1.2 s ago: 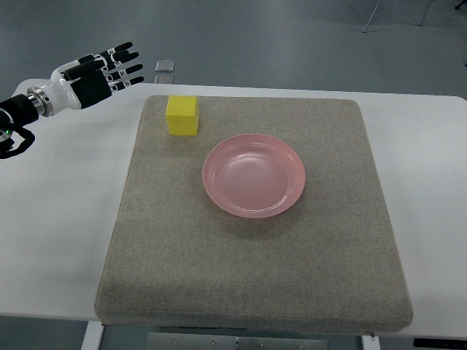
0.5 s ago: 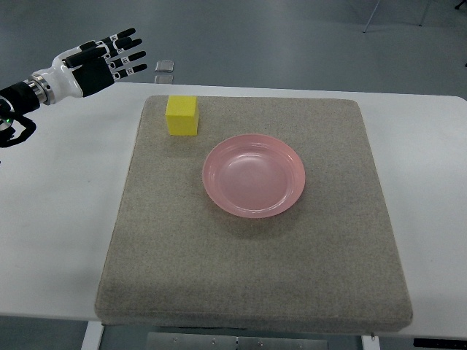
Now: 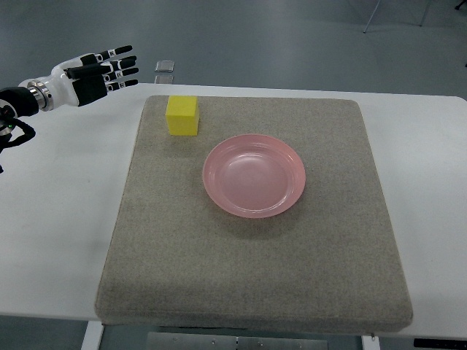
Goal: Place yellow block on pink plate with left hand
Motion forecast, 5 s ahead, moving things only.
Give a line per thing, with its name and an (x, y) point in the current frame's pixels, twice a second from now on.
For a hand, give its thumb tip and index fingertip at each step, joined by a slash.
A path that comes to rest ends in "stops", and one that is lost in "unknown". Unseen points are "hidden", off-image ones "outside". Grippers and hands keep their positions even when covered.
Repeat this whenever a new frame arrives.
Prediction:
yellow block: (182, 115) (182, 115) (182, 116) (182, 116) (182, 116) (177, 107) (200, 97) (232, 126) (250, 165) (251, 170) (252, 175)
black and white robot hand: (134, 63)/(131, 47) (148, 85)/(156, 59) (162, 108)/(180, 71) (172, 125)/(195, 84) (177, 132)/(197, 98) (176, 123)/(187, 87) (197, 115)/(216, 81) (226, 143)/(253, 114) (242, 176)/(270, 149) (238, 159)/(261, 117) (234, 141)/(251, 84)

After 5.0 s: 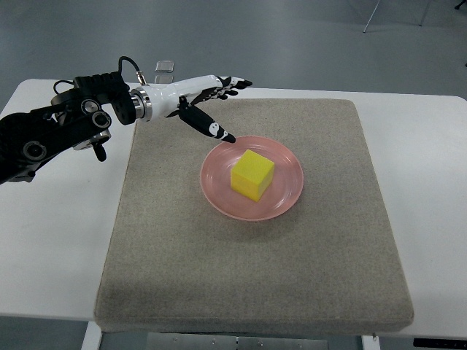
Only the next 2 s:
black and white robot hand: (234, 141)/(251, 84) (179, 76)/(177, 38) (144, 64)/(148, 40) (141, 66)/(146, 46) (138, 69)/(144, 52)

